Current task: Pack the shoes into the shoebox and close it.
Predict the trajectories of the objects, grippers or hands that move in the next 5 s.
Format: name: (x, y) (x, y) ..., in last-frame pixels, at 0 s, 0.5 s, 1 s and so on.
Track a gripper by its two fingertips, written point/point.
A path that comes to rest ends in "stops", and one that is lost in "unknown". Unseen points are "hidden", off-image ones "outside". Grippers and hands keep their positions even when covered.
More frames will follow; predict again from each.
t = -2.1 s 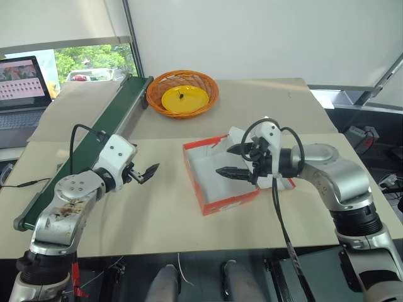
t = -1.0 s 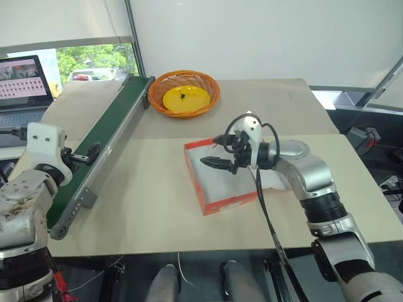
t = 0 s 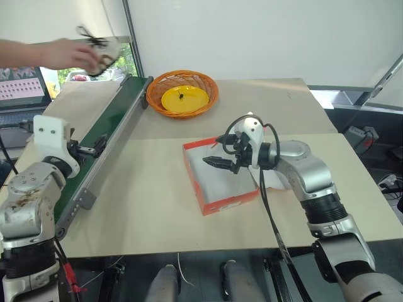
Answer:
white sneaker with dark laces: (101, 55) (114, 80) (105, 101) (96, 122) (109, 125) (144, 114) (200, 89) (215, 107) (220, 106) (226, 105) (226, 130)
left gripper: (106, 135)/(74, 128) (106, 138)/(76, 131) (100, 144)/(72, 137) (94, 149)/(68, 143) (111, 142)/(90, 133) (146, 129)/(129, 120) (200, 106)/(184, 101) (217, 119)/(201, 111) (207, 126)/(187, 116) (193, 135)/(170, 122) (188, 139)/(163, 126)
right gripper: (203, 159)/(215, 140) (198, 159)/(211, 139) (193, 159)/(208, 139) (188, 160)/(205, 140) (191, 154)/(208, 137) (202, 130)/(216, 120) (231, 77)/(234, 84) (227, 75)/(229, 90) (229, 80)/(231, 90) (231, 86)/(234, 90) (228, 112)/(229, 112)

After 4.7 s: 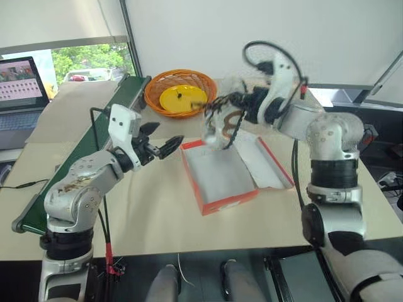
white sneaker with dark laces: (224, 116) (227, 140) (231, 164) (232, 171) stops
white sneaker with dark laces: hidden hidden hidden hidden hidden (56, 56) (125, 80) (115, 97) (99, 116) (90, 132) (109, 134)
left gripper: (184, 136)/(159, 123) (191, 141)/(166, 129) (198, 146)/(172, 135) (197, 146)/(171, 135) (183, 140)/(156, 129) (130, 132)/(98, 126) (93, 141)/(62, 140) (85, 148)/(56, 145) (88, 141)/(61, 136) (92, 139)/(68, 132) (108, 140)/(90, 133)
right gripper: (228, 96)/(231, 99) (228, 123)/(227, 120) (229, 150)/(224, 140) (217, 146)/(217, 131) (201, 129)/(212, 109) (198, 134)/(212, 113) (178, 144)/(192, 120) (164, 150)/(178, 125) (165, 151)/(182, 127) (167, 149)/(185, 128) (170, 145)/(189, 126)

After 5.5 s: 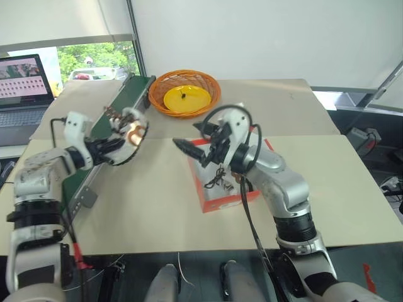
white sneaker with dark laces: (128, 137) (196, 109) (201, 109) (209, 113) (217, 134) (215, 154) (211, 162) (209, 159) (208, 168) (208, 175) (210, 178)
left gripper: (125, 141)/(112, 134) (193, 116)/(179, 114) (200, 115)/(186, 113) (191, 120)/(178, 117) (175, 147)/(163, 137) (175, 167)/(165, 150) (182, 171)/(173, 153) (183, 173)/(174, 156) (181, 173)/(172, 156) (182, 170)/(172, 153) (186, 168)/(176, 149)
right gripper: (173, 140)/(193, 124) (204, 102)/(210, 101) (211, 101)/(215, 103) (218, 104)/(222, 106) (222, 121)/(226, 120) (218, 141)/(223, 137) (213, 149)/(218, 144) (210, 143)/(215, 139) (211, 154)/(216, 149) (209, 162)/(214, 156) (221, 152)/(231, 144)

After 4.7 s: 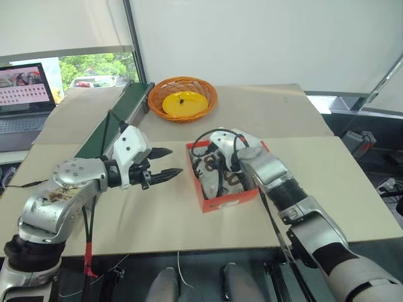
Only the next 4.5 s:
red shoebox with hinged lid: (234, 171) (238, 172) (237, 172) (237, 172) (239, 169) (238, 158) (222, 171) stops
left gripper: (183, 169)/(173, 151) (187, 167)/(178, 148) (192, 167)/(186, 147) (193, 166)/(190, 146) (194, 166)/(191, 146) (196, 165)/(193, 144) (196, 164)/(193, 143) (195, 165)/(189, 144) (194, 165)/(188, 145) (193, 166)/(187, 147)
right gripper: (208, 164)/(212, 157) (229, 143)/(244, 135) (252, 156)/(264, 151) (271, 178)/(278, 175) (290, 186)/(295, 182) (278, 170)/(284, 166) (224, 182)/(229, 180) (214, 151)/(219, 148) (212, 168)/(218, 160) (222, 181)/(229, 164)

